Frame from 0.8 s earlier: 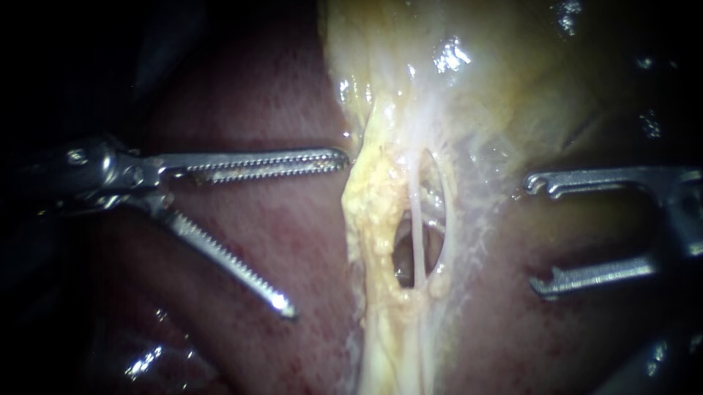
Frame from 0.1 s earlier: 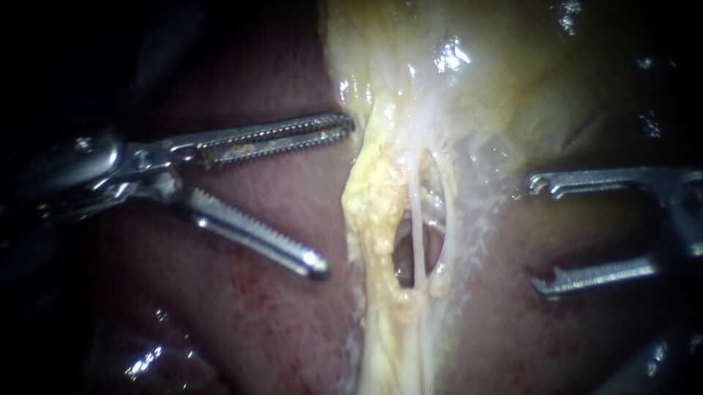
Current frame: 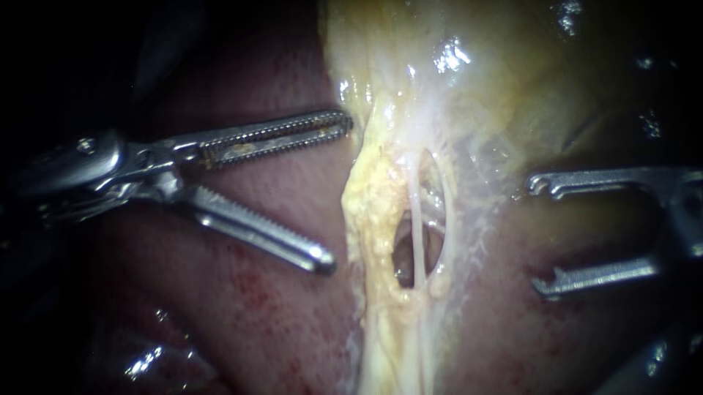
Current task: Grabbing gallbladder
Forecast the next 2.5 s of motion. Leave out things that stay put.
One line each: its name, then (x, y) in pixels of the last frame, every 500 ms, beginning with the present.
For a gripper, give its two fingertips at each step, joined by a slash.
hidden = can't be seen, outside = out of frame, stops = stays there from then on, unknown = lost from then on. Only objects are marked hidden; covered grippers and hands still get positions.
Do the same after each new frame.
left gripper: (350, 122)/(333, 268) (349, 105)/(365, 225) (359, 101)/(395, 203) (385, 117)/(412, 173) (399, 134)/(413, 155) (403, 144)/(409, 155)

